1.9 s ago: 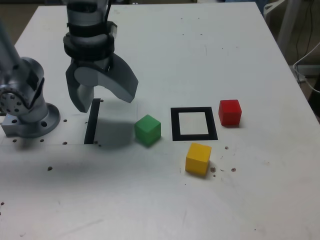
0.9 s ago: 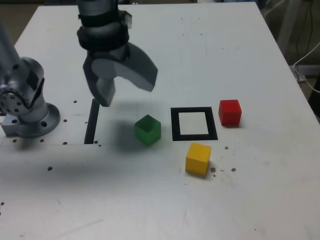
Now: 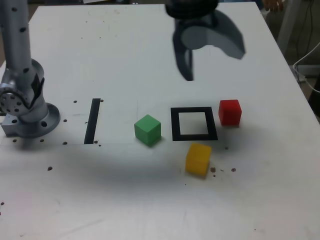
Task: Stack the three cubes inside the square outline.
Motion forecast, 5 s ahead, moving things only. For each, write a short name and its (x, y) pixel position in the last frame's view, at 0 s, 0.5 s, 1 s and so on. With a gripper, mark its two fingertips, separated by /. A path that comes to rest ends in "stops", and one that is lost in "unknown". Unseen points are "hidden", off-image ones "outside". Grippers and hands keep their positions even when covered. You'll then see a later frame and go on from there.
red cube: (230, 113) (230, 113) (230, 113) (230, 113) (229, 113) (215, 104) (199, 98) (193, 107) (193, 116) stops
gripper: (242, 70)/(194, 74) (256, 95)/(210, 95) (242, 102)/(209, 102) (243, 109)/(216, 109) (241, 114)/(218, 114) (227, 114)/(214, 114) (202, 99)/(188, 99) (191, 105)/(176, 105) (201, 118)/(187, 118) (210, 118)/(184, 118) (220, 120)/(177, 119)

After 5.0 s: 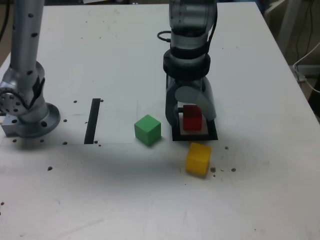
yellow cube: (198, 159) (198, 159) (198, 159) (198, 159) (198, 159) (194, 159) (190, 155) (190, 131) (191, 106) (191, 94) (193, 101)
gripper: (220, 120)/(177, 119) (210, 111)/(165, 107) (215, 127)/(166, 117) (221, 161)/(176, 147) (212, 164)/(181, 155) (207, 165)/(184, 158) (197, 164)/(183, 160) (198, 117)/(184, 115) (198, 91)/(185, 90) (196, 99)/(183, 98) (198, 106)/(185, 104)

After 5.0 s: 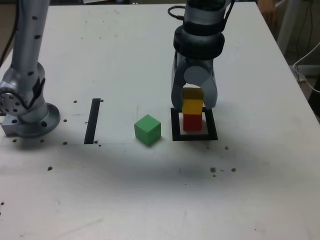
green cube: (148, 130) (148, 130) (148, 130) (148, 130) (148, 130) (148, 130) (148, 130) (148, 130) (145, 132) (134, 122) (137, 79)
gripper: (198, 106)/(185, 104) (217, 109)/(183, 106) (223, 109)/(178, 104) (194, 86)/(146, 80) (159, 91)/(114, 91) (163, 111)/(123, 116) (165, 120)/(128, 126) (159, 132)/(130, 137) (140, 140)/(128, 142) (131, 133)/(124, 133) (133, 85)/(126, 85)

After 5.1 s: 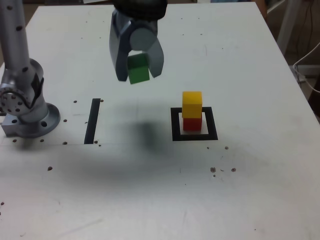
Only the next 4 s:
green cube: (138, 69) (166, 77) (189, 83) (191, 87) (192, 89) stops
gripper: (134, 77)/(127, 77) (173, 79)/(166, 79) (184, 92)/(177, 91) (187, 95)/(178, 93) (193, 98)/(179, 96) (222, 97)/(176, 90) (215, 97)/(170, 90) (209, 73)/(157, 70) (154, 80)/(104, 73)

